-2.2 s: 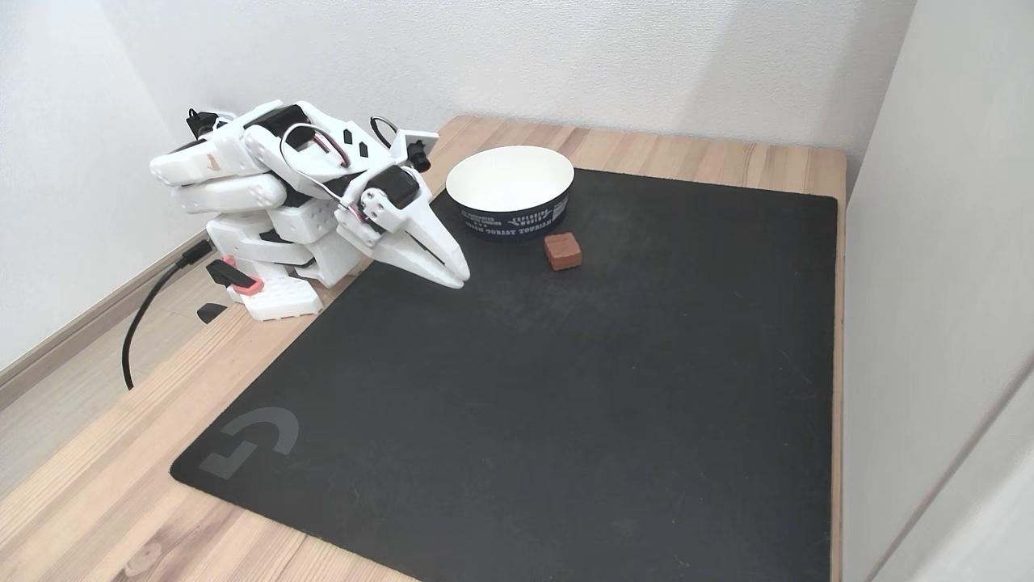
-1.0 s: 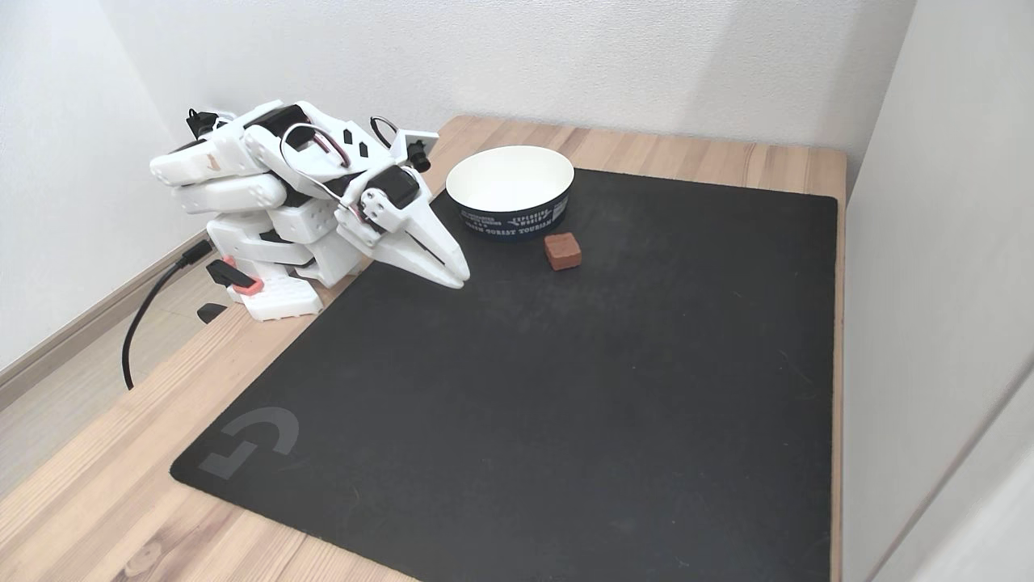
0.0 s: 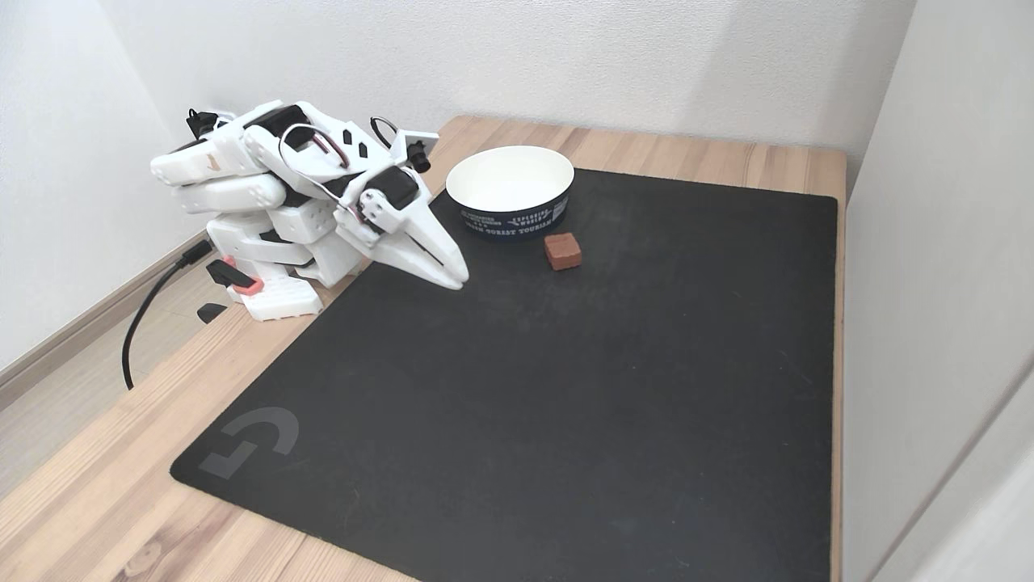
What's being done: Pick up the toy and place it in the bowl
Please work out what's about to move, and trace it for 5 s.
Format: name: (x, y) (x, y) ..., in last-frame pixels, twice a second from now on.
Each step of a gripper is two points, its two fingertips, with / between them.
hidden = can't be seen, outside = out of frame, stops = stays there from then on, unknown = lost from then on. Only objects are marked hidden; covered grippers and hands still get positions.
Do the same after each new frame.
gripper: (459, 291)/(459, 291) (459, 291)/(459, 290) (457, 294)/(457, 293) (469, 247)/(469, 247) (544, 193)/(544, 193) (568, 196)/(568, 196) (562, 218)/(562, 218) (558, 228)/(558, 228) (559, 229)/(558, 229) (559, 229)/(558, 228) (559, 231)/(553, 213)

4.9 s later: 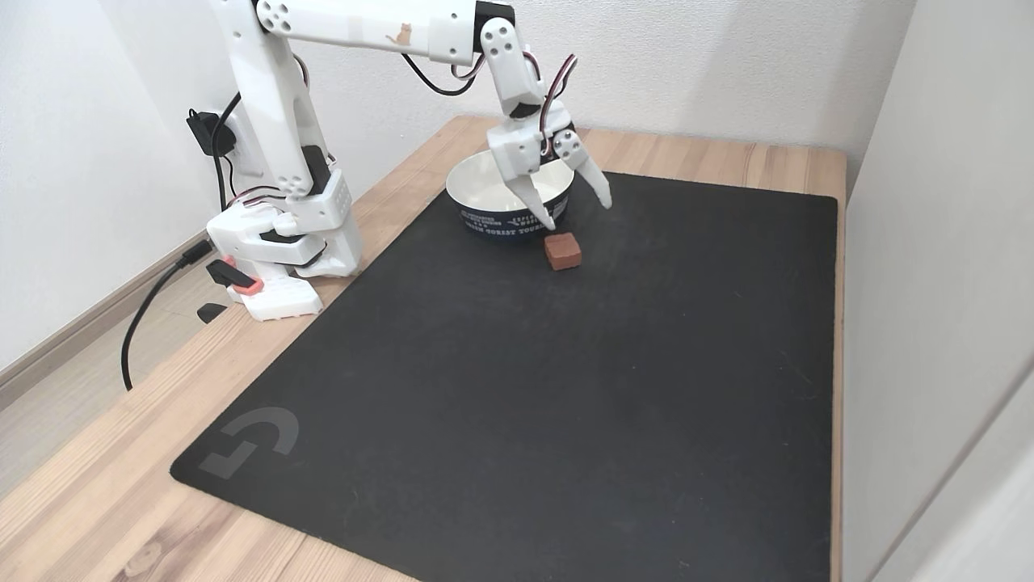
small brown block: (562, 251) (562, 251) (562, 251) (566, 229) (575, 174) (558, 164) (524, 185) (534, 203) stops
gripper: (559, 231)/(553, 213) (550, 252)/(545, 233) (541, 272)/(536, 252) (545, 271)/(544, 265) (573, 221)/(571, 216) (533, 183)/(532, 178) (516, 200)/(516, 195) (513, 203)/(511, 187) (534, 116)/(534, 115) (490, 181)/(490, 180) (464, 273)/(465, 273)

